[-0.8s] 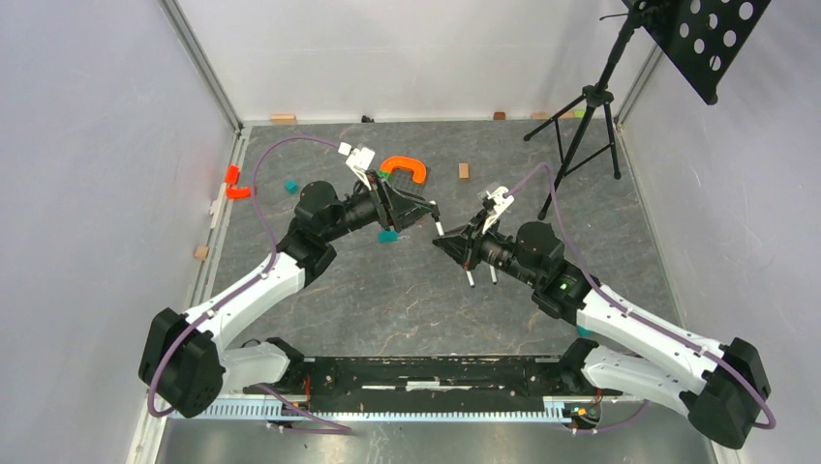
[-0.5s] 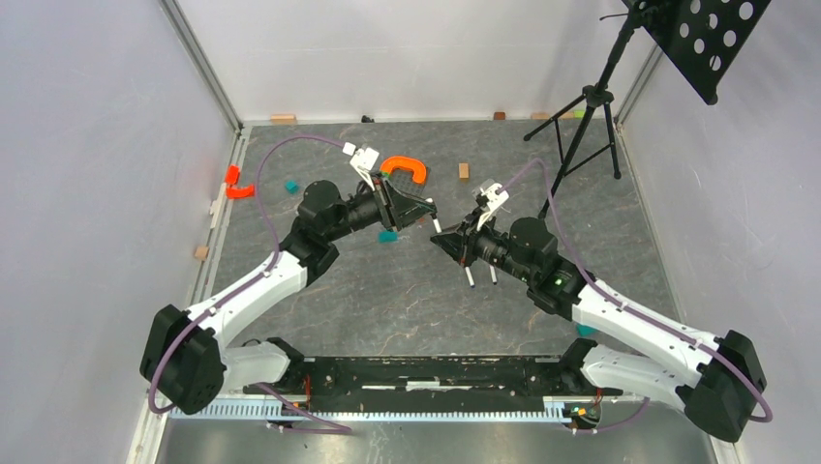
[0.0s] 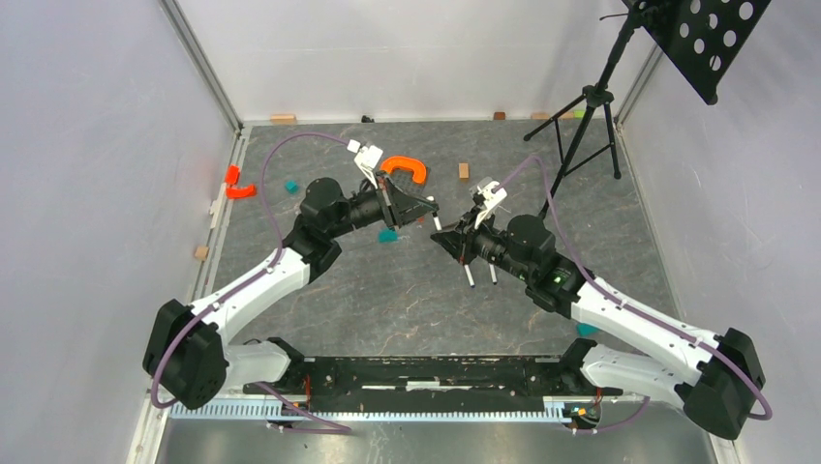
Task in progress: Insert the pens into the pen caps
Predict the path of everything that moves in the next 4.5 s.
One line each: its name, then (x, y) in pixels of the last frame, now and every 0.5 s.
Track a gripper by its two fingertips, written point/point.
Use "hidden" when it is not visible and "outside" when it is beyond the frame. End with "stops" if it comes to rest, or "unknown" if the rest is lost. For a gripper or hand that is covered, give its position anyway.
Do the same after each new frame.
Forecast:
white marker pen: (439, 227) (437, 215) (440, 208) (466, 201) (454, 251) (448, 268) stops
black pen cap: (432, 206) (431, 195) (434, 186) (462, 180) (451, 234) hidden hidden (445, 254) stops
robot's left gripper: (438, 205)/(438, 205) (438, 196)/(438, 196) (434, 196)/(430, 219) (366, 162)/(386, 160) (344, 185)/(371, 174) (344, 184)/(371, 174) (343, 184)/(371, 174) (335, 181)/(365, 171) (330, 180)/(361, 170) (328, 179)/(359, 170)
robot's right gripper: (433, 232)/(434, 231) (430, 223)/(431, 221) (431, 215)/(432, 213) (460, 207)/(462, 206) (454, 262)/(456, 261) (443, 271)/(453, 269) (434, 254)/(466, 246) (517, 225)/(555, 224) (540, 240)/(577, 244) (529, 244)/(566, 243)

